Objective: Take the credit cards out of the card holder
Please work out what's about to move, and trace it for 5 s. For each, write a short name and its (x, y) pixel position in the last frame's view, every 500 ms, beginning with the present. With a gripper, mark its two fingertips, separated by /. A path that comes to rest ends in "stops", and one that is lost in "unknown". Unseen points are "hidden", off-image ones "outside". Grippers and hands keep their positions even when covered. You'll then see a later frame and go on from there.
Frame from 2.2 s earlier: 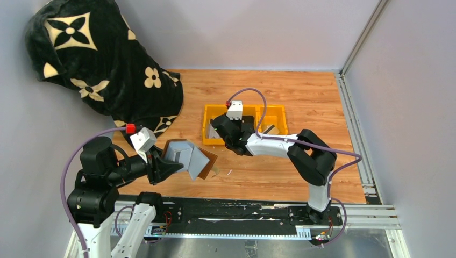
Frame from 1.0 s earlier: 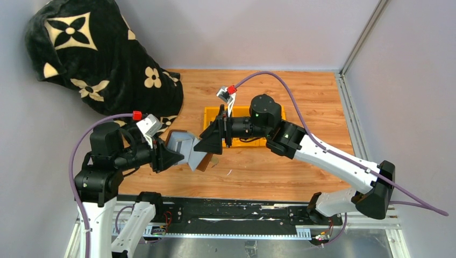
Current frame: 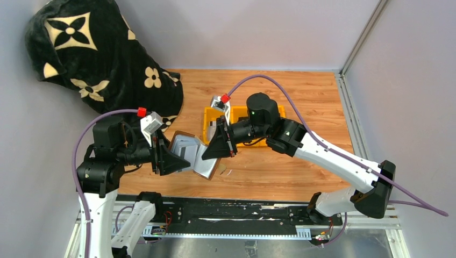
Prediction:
brown card holder with clear sleeves: (194, 155) (197, 158) (192, 149) (187, 138) (189, 141) (191, 144) stops
white card with black stripe: (186, 155) (188, 160) (185, 151) (181, 141) (184, 143) (186, 146) (189, 147) (191, 149) stops
robot's left gripper: (188, 155)/(190, 163) (190, 161)/(191, 166) (184, 147)/(187, 150) (181, 142)/(185, 145) (186, 147)/(189, 150) (188, 151)/(191, 158) (191, 154)/(191, 159) stops
robot's right gripper: (202, 158)/(202, 158) (205, 163)/(205, 163) (214, 131)/(217, 120) (188, 151)/(192, 144) (190, 150)/(193, 146) (191, 150)/(191, 150) (196, 153)/(196, 153) (198, 154)/(198, 152) (198, 152)/(198, 152) (202, 154)/(202, 153) (196, 151)/(196, 150)

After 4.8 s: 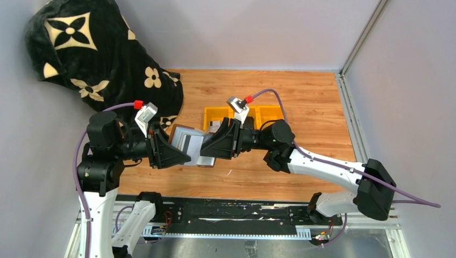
brown card holder with clear sleeves: (193, 146) (193, 147) (193, 148) (193, 149) (192, 148) (194, 148) (187, 139) (184, 137) (183, 138) (185, 141) (187, 143)
white card with black stripe: (192, 150) (194, 151) (195, 152) (195, 153) (196, 153) (201, 154) (231, 130) (224, 125) (218, 126) (218, 130) (219, 130)
robot's left gripper: (190, 154)/(191, 158) (190, 154)/(190, 162) (190, 155)/(190, 162) (190, 156)/(190, 161) (190, 156)/(190, 160) (190, 156)/(190, 161) (185, 147)/(187, 152) (175, 138)/(180, 142) (179, 145)/(183, 150) (179, 147)/(183, 153) (181, 149)/(184, 155)
robot's right gripper: (200, 152)/(198, 149) (195, 150)/(195, 150) (198, 152)/(198, 152) (201, 153)/(201, 153) (201, 153)/(200, 152) (207, 155)/(207, 155) (237, 129)/(237, 129) (229, 129)/(229, 129) (219, 124)/(219, 124) (213, 125)/(213, 125) (208, 113)/(222, 112)

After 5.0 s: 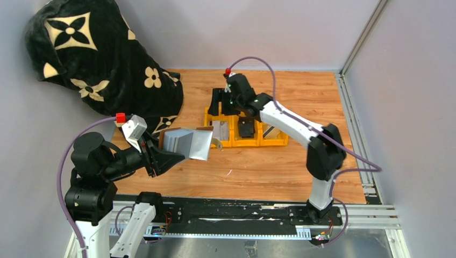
brown card holder with clear sleeves: (187, 143) (190, 148) (190, 150) (190, 150) (191, 151) (200, 156) (194, 155) (188, 153) (185, 153) stops
robot's left gripper: (181, 149)/(184, 155) (184, 154)/(187, 160) (185, 154)/(187, 160) (185, 154)/(188, 160) (185, 154)/(189, 164) (186, 155)/(189, 168) (178, 144)/(188, 157) (181, 153)/(190, 171) (176, 146)/(189, 162) (179, 150)/(189, 166) (173, 145)/(183, 158)
robot's right gripper: (208, 112)/(222, 111) (211, 112)/(213, 107) (200, 156)/(198, 146) (197, 145)/(197, 145) (197, 146)/(197, 146) (197, 147)/(197, 147) (197, 148)/(197, 148) (195, 147)/(195, 147) (188, 145)/(188, 145) stops

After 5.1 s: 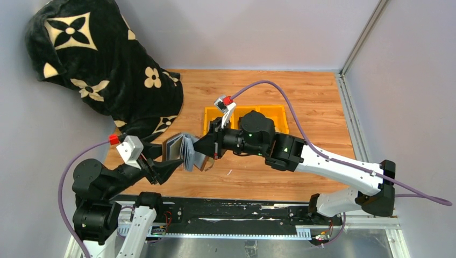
brown card holder with clear sleeves: (185, 151) (185, 160) (186, 163) (189, 158) (190, 155) (196, 159) (196, 171) (198, 169) (197, 157) (195, 149) (197, 148)
dark grey card: hidden (172, 155) (172, 159) (175, 154) (177, 151) (183, 157) (185, 171) (187, 169) (187, 158) (187, 150) (187, 150)
robot's left gripper: (173, 146)/(182, 158) (175, 151)/(178, 156) (178, 157)/(179, 159) (179, 155)/(179, 156) (182, 153)/(183, 154) (188, 159)/(188, 160) (190, 159)/(192, 168) (191, 169)/(190, 173) (188, 155)/(189, 156) (188, 149)/(189, 150) (189, 149)/(190, 150)
robot's right gripper: (190, 147)/(190, 147) (192, 158)/(192, 158) (192, 162)/(192, 162) (210, 146)/(214, 133) (195, 153)/(200, 140) (200, 161)/(200, 159) (204, 172)/(203, 169) (207, 173)/(206, 170) (219, 138)/(222, 127) (187, 162)/(192, 152) (193, 157)/(198, 149)

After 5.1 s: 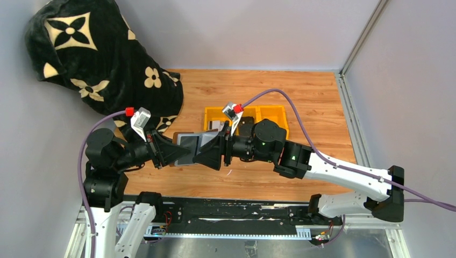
brown card holder with clear sleeves: (197, 148) (194, 147) (191, 152) (190, 150) (191, 148) (191, 147) (190, 145) (191, 151) (190, 156) (191, 160) (191, 161)
dark grey card: (187, 150) (186, 149) (188, 153) (187, 149) (187, 147) (187, 146) (187, 144) (187, 151) (186, 156) (186, 160) (186, 160)
robot's right gripper: (193, 157)/(199, 149) (192, 155)/(193, 152) (191, 159)/(191, 159) (196, 153)/(196, 150) (193, 144)/(193, 144) (196, 147)/(196, 147) (200, 147)/(199, 146) (212, 142)/(220, 131) (207, 157)/(211, 141) (213, 156)/(211, 138) (202, 167)/(201, 163)

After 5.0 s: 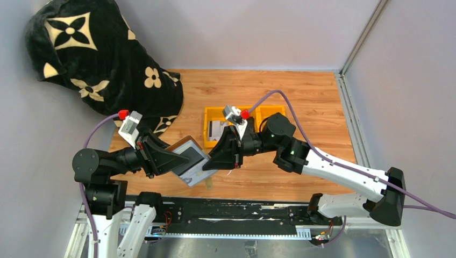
brown card holder with clear sleeves: (191, 161) (201, 171) (204, 171) (202, 166) (200, 162) (197, 157) (194, 152) (191, 147) (190, 150) stops
dark grey card: (186, 160) (192, 172) (195, 173) (194, 169) (193, 165) (191, 160) (188, 156) (185, 151) (184, 155) (185, 158) (191, 159)
robot's left gripper: (189, 156)/(189, 158) (192, 159)/(192, 167) (194, 172)/(193, 179) (193, 179)/(192, 182) (194, 171)/(194, 171) (192, 152)/(192, 152) (191, 151)/(191, 152) (188, 152)/(189, 153) (190, 155)/(189, 160) (190, 158)/(190, 160) (191, 159)/(190, 160)
robot's right gripper: (202, 166)/(201, 164) (211, 171)/(211, 168) (210, 172)/(210, 169) (210, 177)/(209, 175) (208, 170)/(207, 154) (206, 160)/(207, 144) (198, 160)/(198, 150) (193, 152)/(193, 151) (190, 157)/(190, 157) (196, 159)/(196, 159) (201, 158)/(201, 158)

